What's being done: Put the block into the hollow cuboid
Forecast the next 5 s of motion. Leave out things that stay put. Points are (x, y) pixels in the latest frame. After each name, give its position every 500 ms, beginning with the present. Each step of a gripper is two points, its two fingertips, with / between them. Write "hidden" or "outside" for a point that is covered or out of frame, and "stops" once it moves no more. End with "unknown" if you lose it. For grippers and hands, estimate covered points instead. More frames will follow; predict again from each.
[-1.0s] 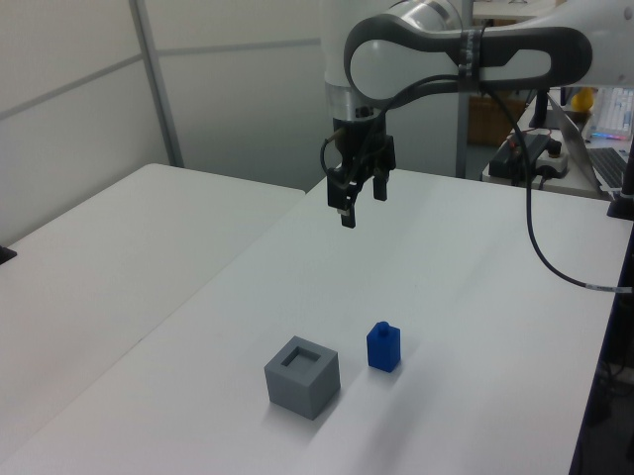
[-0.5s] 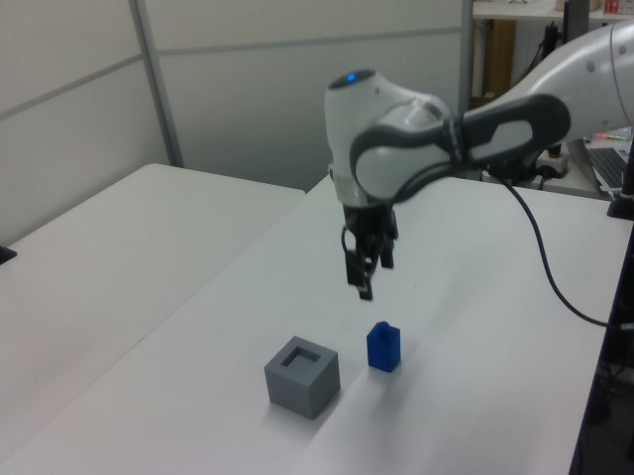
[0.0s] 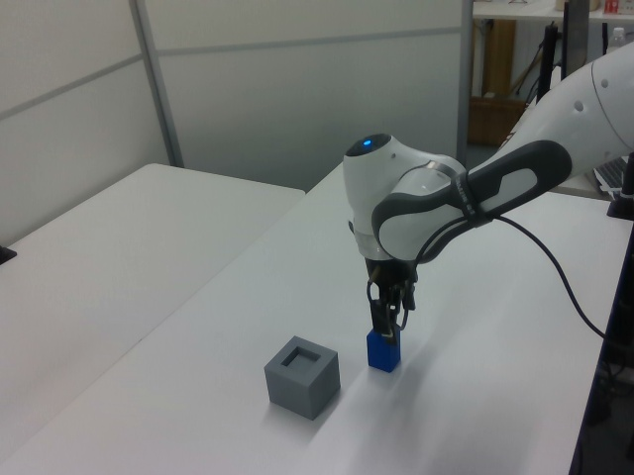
blue block: (383, 347) (383, 347) (385, 337) (361, 306) (304, 327) (298, 340) (299, 343) stops
gripper: (409, 311)/(392, 343) (401, 323)/(382, 355) (392, 323)/(381, 340) (369, 278)/(357, 294) (311, 316)/(297, 333) (306, 321)/(289, 338) (307, 326)/(290, 343) stops

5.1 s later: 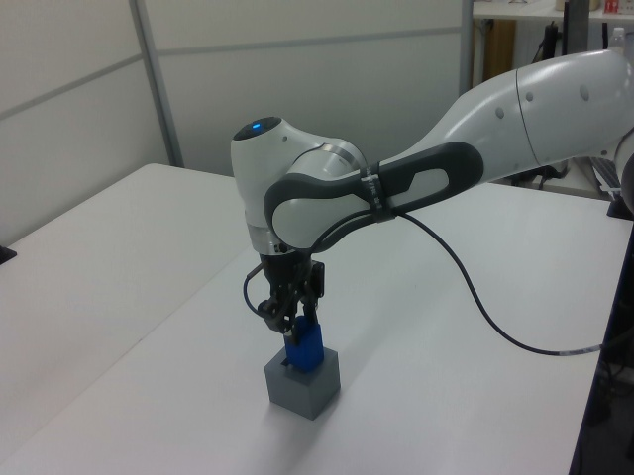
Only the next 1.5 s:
gripper: (312, 327)/(294, 344) (309, 327)/(292, 343) (307, 335)/(290, 352) (314, 301)/(282, 331)

